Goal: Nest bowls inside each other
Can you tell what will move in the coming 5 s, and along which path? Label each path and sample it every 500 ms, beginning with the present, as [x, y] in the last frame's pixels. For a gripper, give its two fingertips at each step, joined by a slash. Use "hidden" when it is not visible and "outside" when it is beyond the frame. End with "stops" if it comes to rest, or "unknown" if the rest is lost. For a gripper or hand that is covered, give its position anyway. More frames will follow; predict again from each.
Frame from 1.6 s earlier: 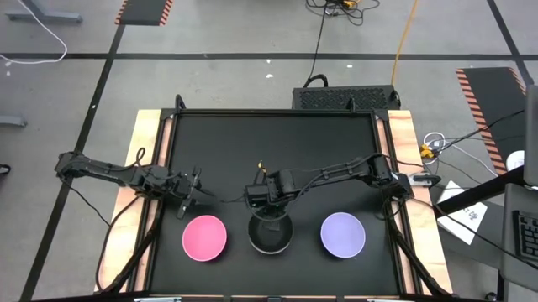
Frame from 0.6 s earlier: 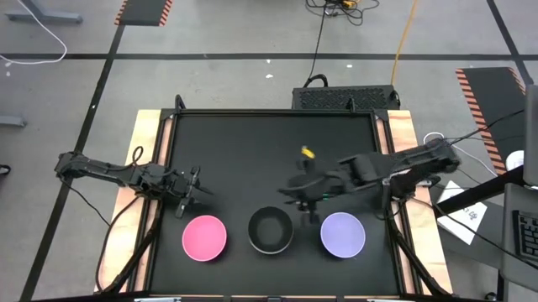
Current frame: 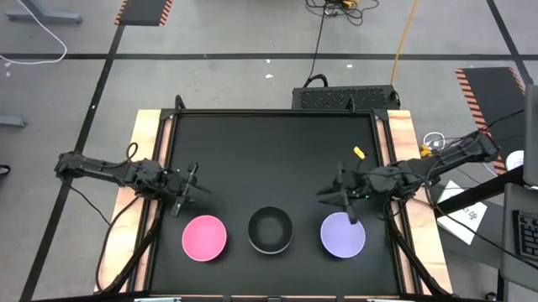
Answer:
left gripper: [212, 193]/[204, 206] [212, 193]/[204, 206] [212, 194]/[204, 206] [211, 195]/[203, 206] [210, 198]/[199, 209] [205, 192]/[191, 207] [202, 200]/[187, 211] [199, 214]/[186, 217] [198, 225]/[186, 221] stops
right gripper: [318, 201]/[316, 194] [327, 200]/[324, 193] [337, 199]/[332, 191] [343, 198]/[338, 190] stops

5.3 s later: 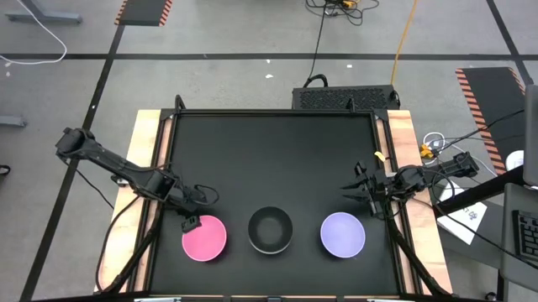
pink bowl: [204, 238] [203, 237] [209, 242] [216, 244] [223, 236] [232, 228] [243, 226] [255, 224] [263, 222] [266, 222] [267, 228]
left gripper: [198, 226]/[191, 221] [202, 221]/[198, 219] [214, 224]/[212, 222] [225, 224]/[223, 222] [230, 214]/[230, 211] [238, 204]/[240, 201] [250, 204]/[252, 201] [262, 203]/[265, 201] [271, 202]/[273, 200] [271, 204]/[274, 202] [272, 212]/[275, 208]

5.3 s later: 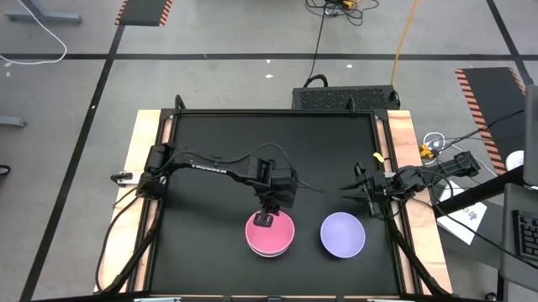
pink bowl: [270, 232] [273, 223] [273, 214] [270, 208] [270, 201] [270, 199] [270, 200] [269, 200] [269, 200] [267, 204] [266, 205]
black bowl: [270, 234] [272, 226] [273, 218] [270, 212] [270, 206] [270, 203] [269, 204] stops
left gripper: [274, 216]/[277, 211] [275, 211]/[278, 203] [273, 206]/[277, 195] [268, 201]/[272, 188] [268, 196]/[272, 182] [268, 194]/[272, 179] [268, 195]/[272, 181] [267, 197]/[272, 182] [265, 199]/[272, 184] [264, 202]/[272, 187] [263, 207]/[270, 193]

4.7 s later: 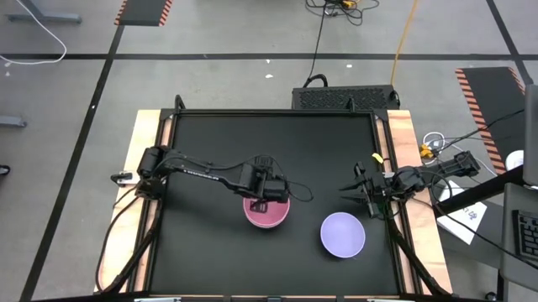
left gripper: [264, 203]/[272, 189] [262, 209]/[269, 195] [259, 215]/[265, 202] [256, 201]/[257, 198] [242, 190]/[243, 188] [220, 183]/[221, 182] [218, 180]/[219, 178] [215, 184]/[216, 182] [215, 188]/[216, 186] stops
right gripper: [340, 197]/[338, 190] [340, 197]/[338, 190] [340, 197]/[338, 190] [340, 197]/[338, 190] [340, 196]/[338, 189] [341, 194]/[338, 187] [341, 194]/[339, 186] [341, 191]/[340, 183] [342, 187]/[341, 179] [344, 195]/[341, 186] [341, 219]/[335, 207]

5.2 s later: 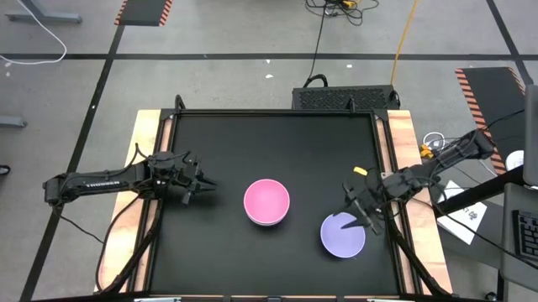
lavender bowl: [343, 235] [343, 235] [343, 235] [344, 234] [342, 237] [342, 240] [341, 238] [335, 228] [321, 209] [316, 193] [303, 188]
right gripper: [340, 228]/[333, 216] [338, 218]/[335, 207] [344, 218]/[343, 209] [345, 221]/[349, 213] [345, 222]/[349, 214] [345, 222]/[348, 216] [343, 221]/[345, 216] [334, 210]/[335, 206] [321, 189]/[323, 185] [316, 171]/[319, 168] [302, 168]/[304, 164]

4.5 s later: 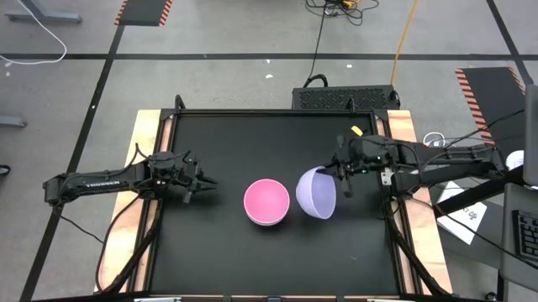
pink bowl: [266, 202] [266, 202] [266, 202] [266, 202] [266, 202] [267, 202] [271, 203] [274, 205] [272, 194] stops
black bowl: [266, 205] [266, 205] [266, 205] [266, 205] [266, 205] [267, 205] [271, 206] [274, 207] [272, 197] stops
lavender bowl: [316, 193] [303, 188] [291, 183] [279, 188] [273, 193] [270, 196] [272, 200] [274, 202] [272, 191] stops
right gripper: [316, 171]/[319, 168] [302, 168]/[304, 164] [288, 164]/[290, 160] [275, 170]/[277, 166] [270, 175]/[272, 171] [269, 179]/[270, 175] [273, 183]/[274, 178] [276, 184]/[277, 179] [275, 175]/[275, 169] stops

